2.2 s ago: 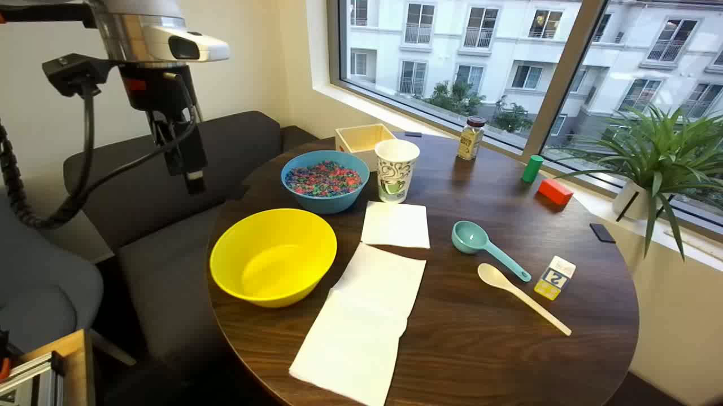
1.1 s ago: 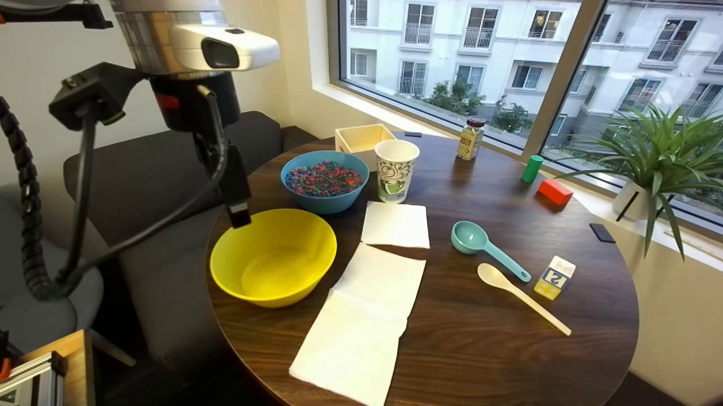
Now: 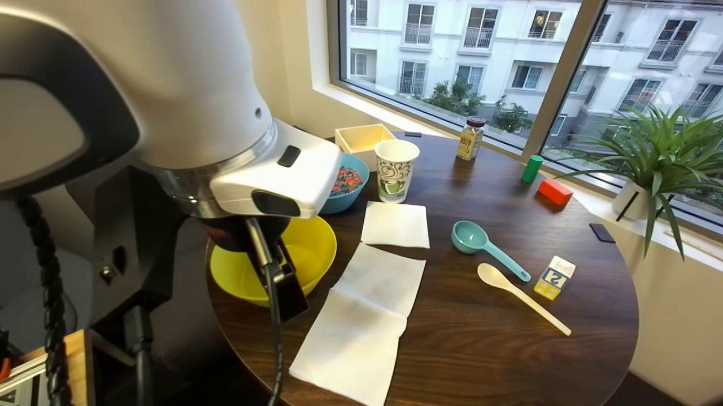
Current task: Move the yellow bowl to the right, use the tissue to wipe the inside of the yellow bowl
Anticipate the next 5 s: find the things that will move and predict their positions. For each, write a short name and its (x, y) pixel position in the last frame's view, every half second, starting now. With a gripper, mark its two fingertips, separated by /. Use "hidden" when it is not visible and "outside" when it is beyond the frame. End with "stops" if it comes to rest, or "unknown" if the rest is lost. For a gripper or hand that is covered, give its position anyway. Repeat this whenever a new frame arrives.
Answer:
yellow bowl: (273, 257) (273, 257) (275, 255) (272, 251) (271, 248) hidden hidden (404, 266) (433, 300) (452, 322) (454, 327)
black robot gripper: (296, 317)/(288, 277) (307, 314)/(294, 278) (302, 307)/(294, 289) (302, 300)/(297, 289) (303, 300)/(300, 293) (305, 307)/(302, 301) (332, 290)/(332, 282) (366, 271)/(369, 262) (407, 306)/(412, 297) (434, 331)/(441, 322) (438, 342)/(444, 333)

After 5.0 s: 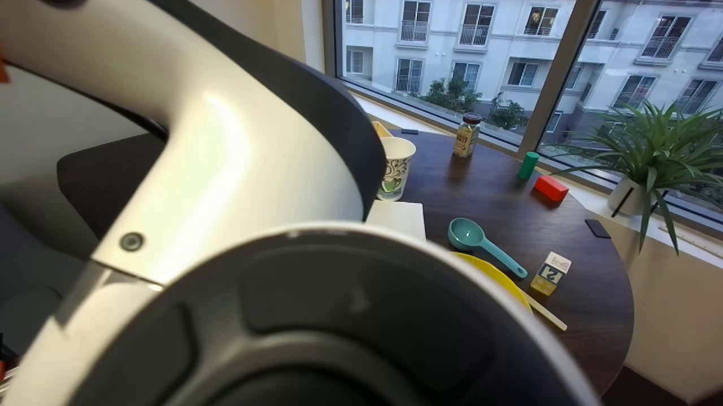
yellow bowl: (454, 327) hidden hidden hidden hidden hidden (385, 267) stops
large white tissue: hidden hidden hidden (332, 323) (326, 322) (316, 321) (305, 320) stops
black robot gripper: (438, 342)/(444, 333) (433, 339)/(439, 330) (415, 333)/(419, 324) (395, 327)/(397, 318) (377, 327)/(379, 312) (360, 331)/(363, 304) (342, 336)/(347, 296) (320, 323)/(324, 278) (294, 299)/(295, 254) (268, 328)/(273, 266) (276, 334)/(279, 279)

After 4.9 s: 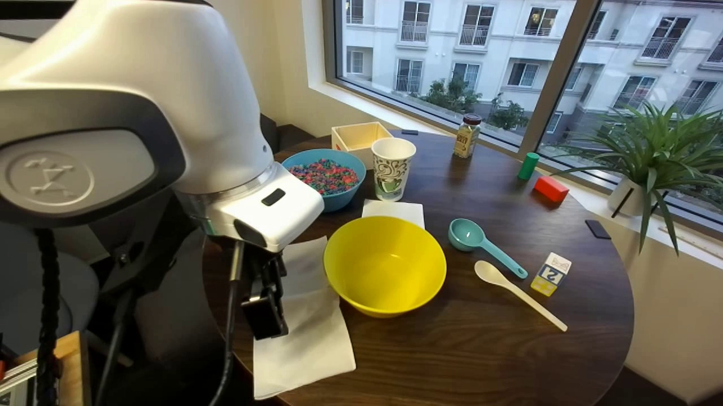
large white tissue: (300, 319) (303, 318) (290, 308) (275, 297) (279, 264) (334, 226) (392, 243) (390, 262) (385, 265) (394, 262) (385, 272)
black robot gripper: (275, 336)/(278, 275) (283, 323)/(283, 301) (270, 300)/(269, 285) (256, 275)/(254, 267) (255, 234)/(253, 228) (303, 194)/(301, 187) (363, 217)/(361, 210) (366, 251)/(363, 245) (366, 256)/(364, 250) (381, 241)/(379, 234) (370, 261)/(368, 254)

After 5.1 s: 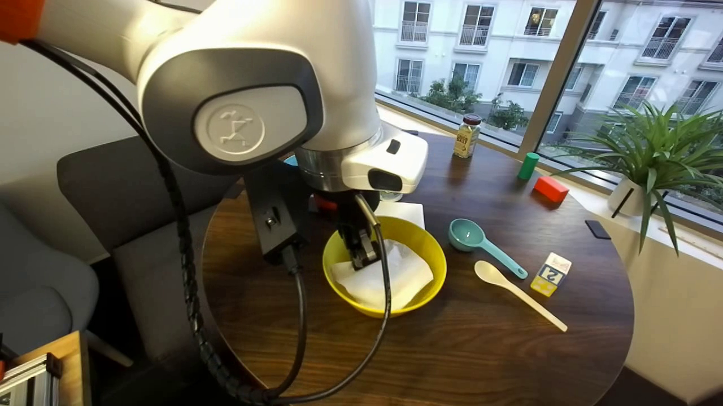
large white tissue: (383, 275) (396, 260) (391, 265) (379, 280) (378, 279) (377, 278) (377, 275) (388, 265) (401, 274) (368, 249) (335, 223)
black robot gripper: (367, 266)/(365, 259) (384, 241)/(381, 235) (379, 247)/(376, 241) (364, 268)/(360, 262) (362, 268)/(359, 261) (360, 268)/(357, 261) (360, 263)/(357, 256) (373, 242)/(370, 236) (386, 262)/(383, 255) (347, 233)/(345, 226) (308, 203)/(306, 197)

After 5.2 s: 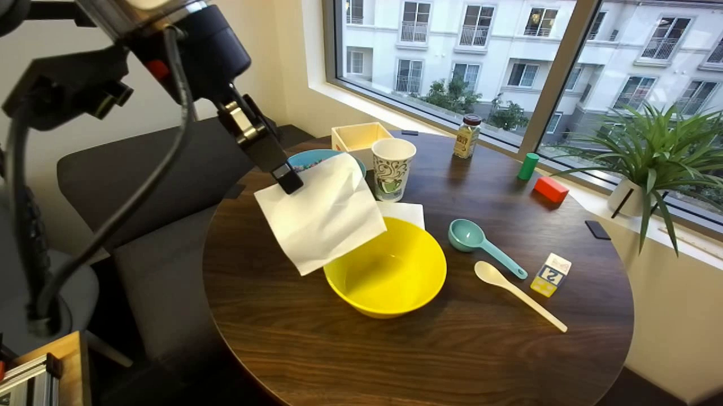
large white tissue: (322, 213) (261, 234) (268, 279) (276, 274) (285, 270) (277, 269) (278, 272) (282, 276) (286, 280) stops
black robot gripper: (293, 192)/(290, 185) (236, 206)/(234, 199) (251, 245)/(249, 238) (264, 242)/(261, 235) (276, 238)/(274, 233) (263, 242)/(261, 235) (269, 244)/(267, 237) (280, 245)/(279, 239) (291, 247)/(290, 240) (282, 236)/(286, 221) (273, 209)/(287, 192)

